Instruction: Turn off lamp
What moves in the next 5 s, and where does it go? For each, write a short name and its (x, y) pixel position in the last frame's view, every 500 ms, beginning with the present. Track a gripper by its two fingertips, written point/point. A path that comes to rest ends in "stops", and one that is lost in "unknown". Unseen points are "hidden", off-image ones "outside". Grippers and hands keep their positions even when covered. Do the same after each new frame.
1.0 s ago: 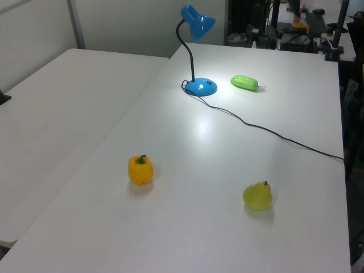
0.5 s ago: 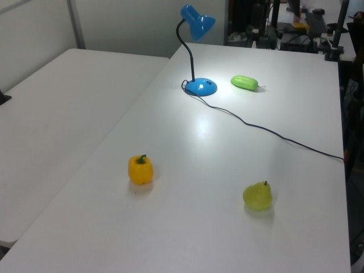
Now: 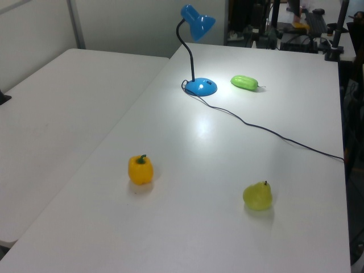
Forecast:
gripper: (261, 31)/(255, 40) (258, 38)/(256, 42) (257, 41)/(256, 41) (254, 44)/(254, 44) (258, 44)/(258, 44) (257, 53)/(257, 53) (246, 65)/(246, 66) (234, 71)/(234, 71) (226, 73)/(226, 73) (220, 73)/(220, 73) (212, 79)/(212, 79)

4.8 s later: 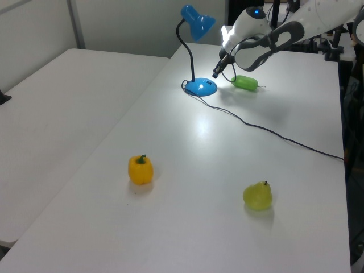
gripper: (215, 77)/(215, 77) (208, 82)/(208, 82) (208, 81)/(208, 81) (209, 82)/(209, 82) (212, 84)/(212, 84) (221, 87)/(221, 87) (241, 78)/(238, 80) (267, 48)/(256, 54) (285, 24)/(274, 29) (274, 37)/(265, 45) (258, 42)/(251, 52)

